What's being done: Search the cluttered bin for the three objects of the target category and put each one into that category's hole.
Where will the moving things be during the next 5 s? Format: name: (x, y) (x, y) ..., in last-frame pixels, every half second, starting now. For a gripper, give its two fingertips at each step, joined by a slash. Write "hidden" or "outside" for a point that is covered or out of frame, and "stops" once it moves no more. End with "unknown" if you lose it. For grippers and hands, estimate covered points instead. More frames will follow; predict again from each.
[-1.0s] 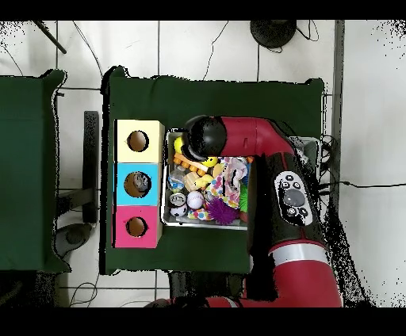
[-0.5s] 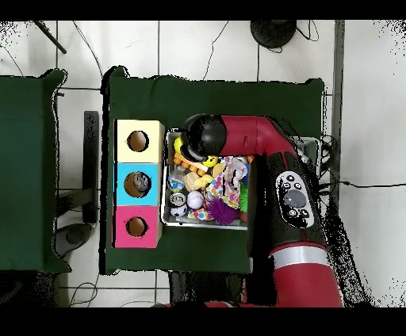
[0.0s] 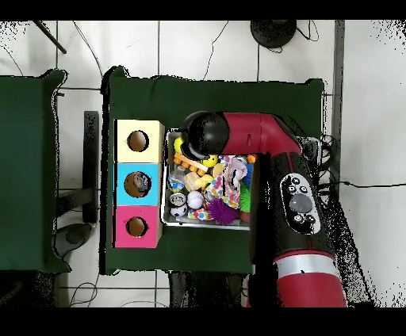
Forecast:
gripper: (205, 133)/(216, 140) (203, 131)/(215, 138) (206, 132)/(217, 140) (204, 137)/(215, 144) (199, 139)/(210, 146) (186, 144)/(197, 151) (173, 157)/(184, 162) (169, 161)/(181, 165) (171, 159)/(183, 163) stops

